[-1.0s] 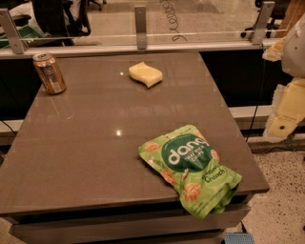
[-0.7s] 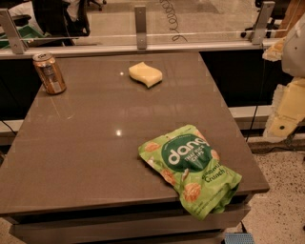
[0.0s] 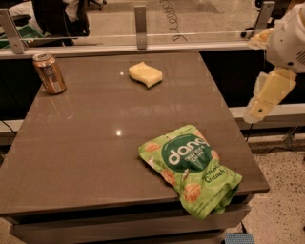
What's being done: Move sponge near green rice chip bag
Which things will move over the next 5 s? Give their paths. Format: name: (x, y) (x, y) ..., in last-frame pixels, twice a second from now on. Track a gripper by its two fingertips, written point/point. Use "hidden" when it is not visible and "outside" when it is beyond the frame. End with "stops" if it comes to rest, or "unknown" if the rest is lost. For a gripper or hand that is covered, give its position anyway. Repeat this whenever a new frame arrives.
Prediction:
yellow sponge: (145, 75) (145, 75) (145, 75) (145, 75) (145, 75) (145, 75) (147, 75) (149, 76) (151, 77) (162, 86) (174, 100)
robot gripper: (250, 120)/(249, 44) (222, 104)/(226, 42) (194, 89)/(203, 39) (170, 80)/(184, 41) (157, 84)/(171, 50) (143, 88)/(158, 60) (142, 88)/(154, 65) (147, 86)/(155, 67) (152, 85)/(155, 70) (165, 96)/(166, 78) (180, 110)/(179, 90)

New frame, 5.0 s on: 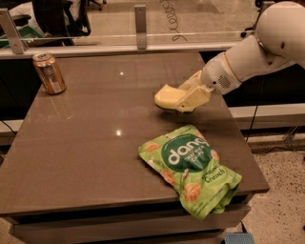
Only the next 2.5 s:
yellow sponge: (174, 100) (182, 110) (183, 118) (183, 121) (184, 122) (186, 122)
green rice chip bag: (191, 169) (191, 169) (191, 170) (191, 172) (191, 175) (191, 179)
robot gripper: (180, 110)/(179, 90) (187, 121)/(186, 100) (190, 129)/(187, 108) (190, 132)/(186, 110) (189, 135)/(186, 112) (199, 141)/(194, 97)

